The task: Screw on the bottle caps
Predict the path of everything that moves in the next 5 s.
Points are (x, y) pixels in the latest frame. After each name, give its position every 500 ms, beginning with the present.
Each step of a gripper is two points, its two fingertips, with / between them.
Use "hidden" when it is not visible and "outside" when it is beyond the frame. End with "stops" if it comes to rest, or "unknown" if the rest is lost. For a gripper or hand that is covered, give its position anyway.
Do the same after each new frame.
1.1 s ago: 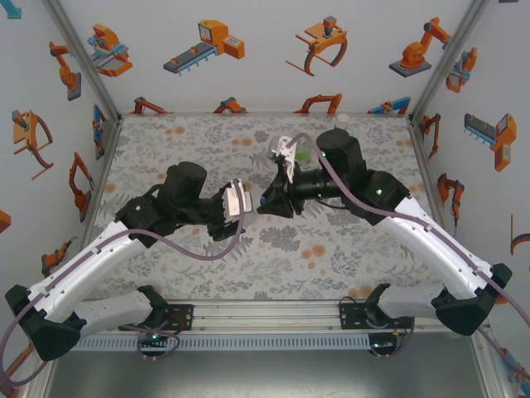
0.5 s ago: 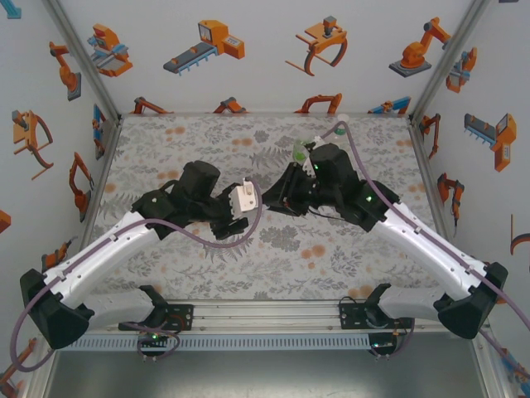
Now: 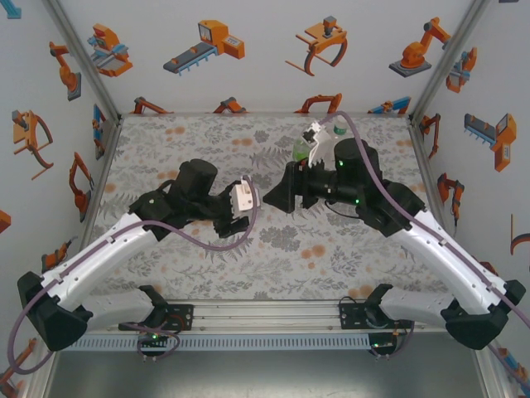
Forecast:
clear plastic bottle: (248, 210) (249, 211) (249, 211) (249, 211) (249, 211) (248, 210) (248, 207) (247, 204) (273, 190) (309, 174) (322, 162)
blue and white bottle cap: hidden hidden (264, 203) (264, 203) (264, 202) (263, 201) (262, 197) (261, 194) (285, 177) (315, 158) (326, 148)
robot's left gripper: (255, 204)/(258, 223) (255, 206)/(256, 227) (255, 207)/(256, 227) (255, 207)/(256, 227) (254, 206)/(256, 226) (252, 204)/(254, 224) (246, 197)/(251, 216) (242, 191)/(250, 214) (239, 184)/(250, 215) stops
robot's right gripper: (266, 180)/(281, 173) (265, 211)/(266, 184) (257, 207)/(255, 188) (256, 206)/(254, 188) (256, 206)/(255, 191) (254, 198)/(254, 186) (260, 178)/(267, 181) (261, 175)/(268, 182) (284, 158)/(293, 161) (313, 139)/(323, 140) (322, 131)/(331, 131)

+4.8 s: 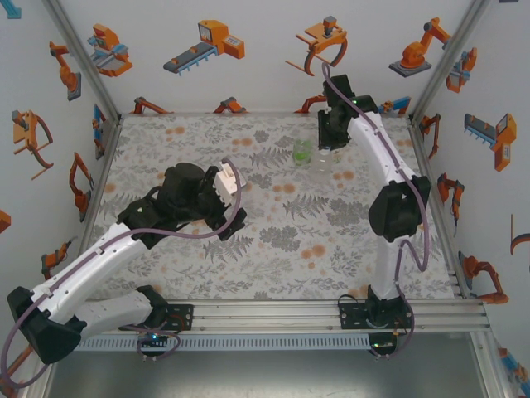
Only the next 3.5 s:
robot's left gripper: (235, 187)/(252, 215) (235, 185)/(253, 213) (238, 186)/(255, 213) (224, 180)/(247, 204) (173, 177)/(205, 185) (145, 189)/(175, 188) (148, 193)/(175, 190) (150, 186)/(177, 183)
robot's right gripper: (320, 135)/(330, 135) (322, 131)/(331, 131) (318, 129)/(334, 129) (327, 124)/(358, 124) (352, 182)/(382, 183) (355, 194)/(383, 197) (357, 187)/(385, 190) (358, 184)/(386, 187)

